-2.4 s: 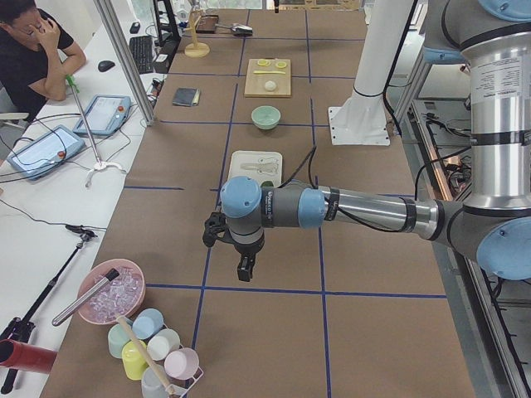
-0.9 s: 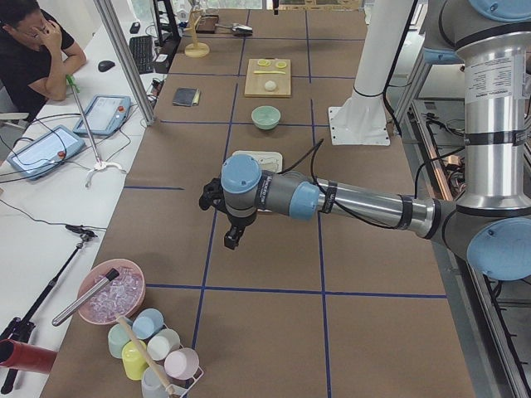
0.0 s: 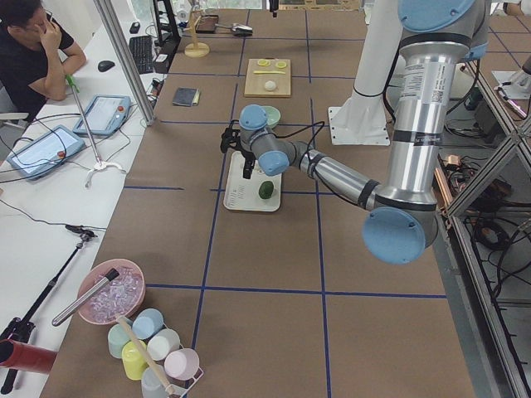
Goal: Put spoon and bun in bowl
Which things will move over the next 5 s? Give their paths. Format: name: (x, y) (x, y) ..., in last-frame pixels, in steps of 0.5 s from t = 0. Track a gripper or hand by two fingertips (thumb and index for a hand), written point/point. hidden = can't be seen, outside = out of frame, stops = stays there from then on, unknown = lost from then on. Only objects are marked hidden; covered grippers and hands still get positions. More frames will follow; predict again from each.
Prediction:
white spoon: (260, 167) (260, 167) (260, 167) (260, 167) (259, 166) (259, 152) (259, 130) (259, 107) (258, 115) hidden hidden
hand on the left: (37, 27)/(43, 20) (38, 28)/(41, 22) (39, 29)/(41, 23) (39, 30)/(42, 24) (40, 31)/(42, 24) (38, 30)/(42, 23) (34, 28)/(40, 21) (31, 27)/(39, 19) (54, 35)/(60, 29) (54, 36)/(59, 29) (46, 33)/(49, 27)
hand on the right: (46, 25)/(51, 21) outside outside outside outside outside outside outside (68, 39)/(71, 34) outside outside
robot's left gripper: (248, 176)/(254, 157) (253, 168)/(256, 153) (254, 171)/(257, 157) (252, 173)/(255, 161) (253, 170)/(254, 164) (251, 160)/(252, 158) (249, 129)/(250, 127) (253, 108)/(253, 105) (255, 119)/(256, 112) (244, 127)/(246, 117) (232, 140)/(235, 129)
robot's right gripper: (276, 16)/(273, 11) (276, 17)/(273, 12) (276, 18)/(273, 13) (276, 19)/(273, 14) (276, 19)/(273, 14) (277, 19)/(274, 15) (277, 19)/(274, 14) (277, 19)/(273, 15) (277, 25)/(275, 21) (274, 49)/(273, 45) (274, 78)/(274, 72)

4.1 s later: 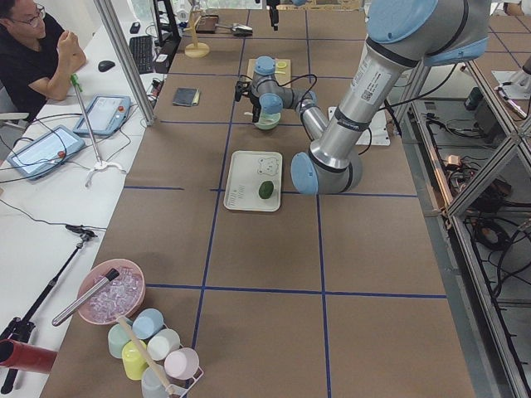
hand on the left: (61, 38)/(66, 32) (52, 35)/(56, 29) (43, 32)/(46, 26) (37, 30)/(39, 25) (37, 32)/(38, 26) (37, 32)/(39, 26) (37, 31)/(39, 25) (37, 30)/(39, 24) stops
robot's left gripper: (254, 122)/(256, 112) (240, 130)/(242, 120) (231, 141)/(234, 130) stops
robot's right gripper: (277, 29)/(274, 26) (273, 59)/(273, 54) (274, 82)/(275, 75) (274, 86)/(275, 77) (274, 87)/(275, 77) (273, 88)/(274, 79) (271, 86)/(272, 78) (270, 86)/(271, 79) (271, 86)/(272, 80) stops

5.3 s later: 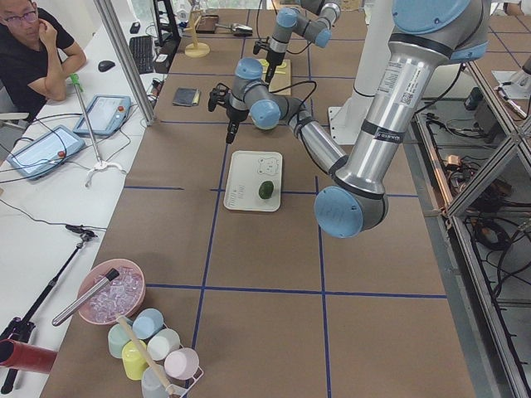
white round bun: (266, 84) hidden hidden hidden hidden hidden (270, 118) stops
robot's left gripper: (229, 143)/(232, 131) (227, 146)/(232, 130) (226, 147)/(233, 130) (227, 150)/(233, 133) (217, 173)/(227, 157) (204, 210)/(220, 192) (200, 252)/(219, 229) (220, 261)/(233, 235) (228, 268)/(239, 240) (226, 272)/(238, 244) (225, 278)/(237, 250)
robot's right gripper: (266, 88)/(267, 87) (264, 102)/(265, 101) (268, 109)/(268, 108) (267, 112)/(270, 105) (262, 85)/(267, 77) (260, 45)/(260, 37) (261, 14)/(259, 6) (272, 10)/(270, 3) stops

